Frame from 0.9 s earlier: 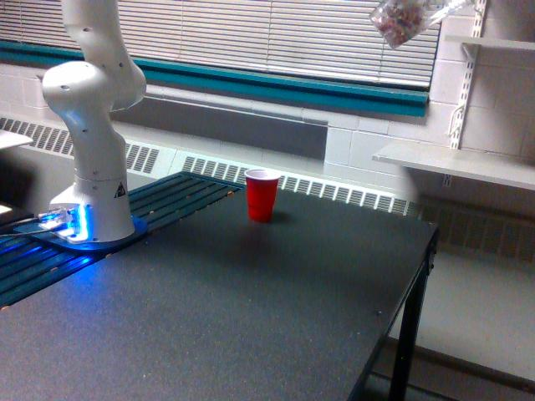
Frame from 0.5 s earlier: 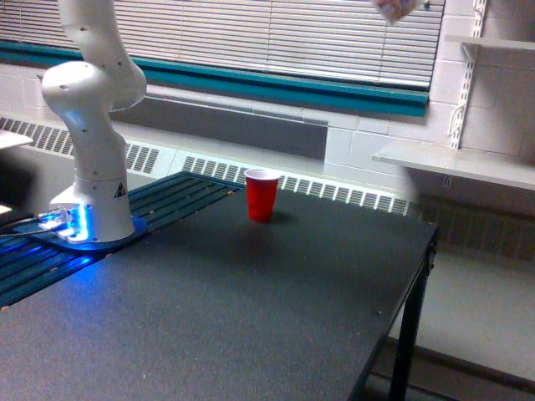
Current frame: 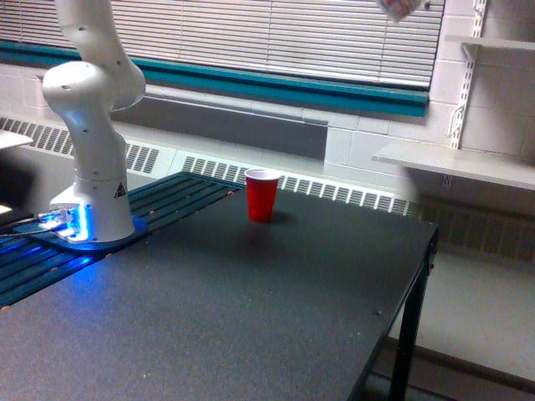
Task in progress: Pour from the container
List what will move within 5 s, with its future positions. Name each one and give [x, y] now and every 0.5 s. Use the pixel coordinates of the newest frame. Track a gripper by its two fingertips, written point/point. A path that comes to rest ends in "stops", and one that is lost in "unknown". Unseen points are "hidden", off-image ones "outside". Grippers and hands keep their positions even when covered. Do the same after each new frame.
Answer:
clear plastic container: [407, 1] [410, 18] [380, 25] [347, 55] [319, 81] [299, 92] [279, 103] [262, 118] [256, 125] [249, 134] [243, 141]
small red and white pieces: [399, 4] [395, 29] [367, 38] [333, 68] [304, 94] [285, 105] [266, 116] [249, 129] [243, 137] [235, 143] [231, 149]
white robot gripper: outside [410, 8]/[395, 12] [381, 18]/[365, 21] [349, 51]/[333, 52] [321, 79]/[305, 79] [301, 91]/[286, 89] [281, 102]/[267, 100] [264, 119]/[250, 114] [258, 127]/[244, 122] [251, 135]/[238, 130] [247, 142]/[233, 137]

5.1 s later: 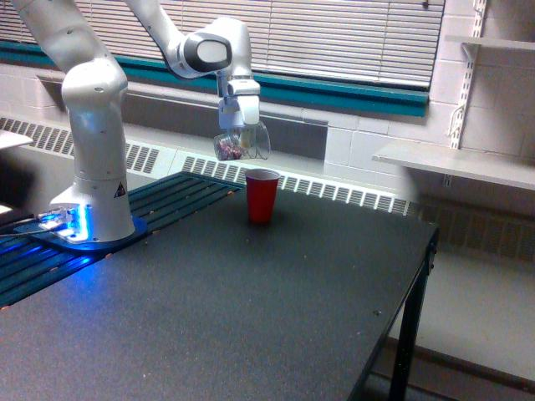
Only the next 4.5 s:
clear plastic container: [242, 142] [243, 150] [245, 151] [247, 153] [246, 151] [246, 150] [244, 149] [242, 149] stops
small red and white pieces: [230, 150] [231, 155] [233, 156] [235, 157] [236, 156] [236, 156] [239, 157] [252, 167] [262, 177] hidden

